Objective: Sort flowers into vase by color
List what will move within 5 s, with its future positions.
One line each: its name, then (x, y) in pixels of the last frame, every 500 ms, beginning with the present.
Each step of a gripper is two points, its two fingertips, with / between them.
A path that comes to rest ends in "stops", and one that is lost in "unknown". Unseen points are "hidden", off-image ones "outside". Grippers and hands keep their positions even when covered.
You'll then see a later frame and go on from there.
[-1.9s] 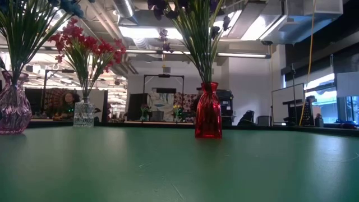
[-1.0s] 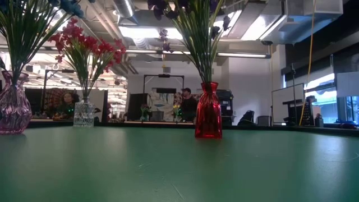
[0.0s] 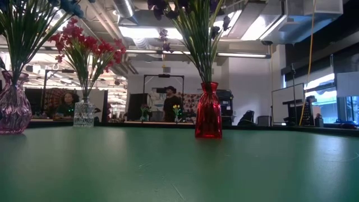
blue flower stem: hidden hidden (107, 8) (112, 10) (121, 9) (101, 5) (83, 7) (65, 10) (48, 14) hidden hidden
robot's left gripper: outside outside outside (121, 7)/(121, 7) (125, 14)/(125, 14) (105, 13)/(105, 13) (75, 1)/(75, 1) (70, 24)/(70, 24) (61, 9)/(61, 9) outside outside

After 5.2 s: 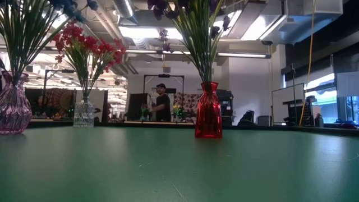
blue flower stem: hidden hidden hidden hidden hidden hidden hidden hidden (19, 12) (19, 16) (18, 21)

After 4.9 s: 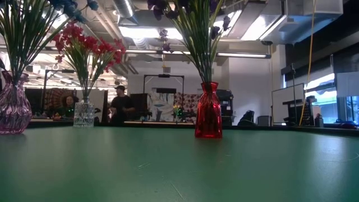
purple glass vase: (13, 105) (12, 105) (11, 105) (12, 105) (13, 105) (11, 105) (9, 105) (3, 104) stops
blue flower bunch: (29, 36) (23, 38) (19, 39) (21, 39) (28, 38) (24, 39) (22, 38) (24, 35) (24, 35) (22, 34) (20, 33)
blue flower stem: (18, 20) (17, 24) (16, 29) (16, 31) (20, 34) (15, 36) (13, 36) (12, 34) stops
robot's left gripper: outside outside outside outside outside outside (11, 14)/(9, 13) (13, 22)/(2, 15) (13, 27)/outside (3, 19)/outside outside

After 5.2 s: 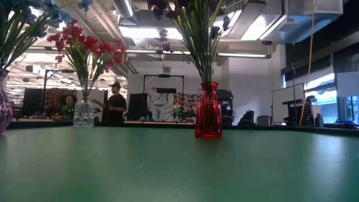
robot's left gripper: outside (2, 26)/outside outside outside outside outside outside outside outside outside outside

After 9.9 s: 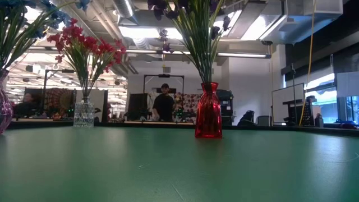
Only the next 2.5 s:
robot's right gripper: outside outside outside (287, 19)/(287, 19) (283, 54)/(283, 54) (282, 57)/(282, 57)

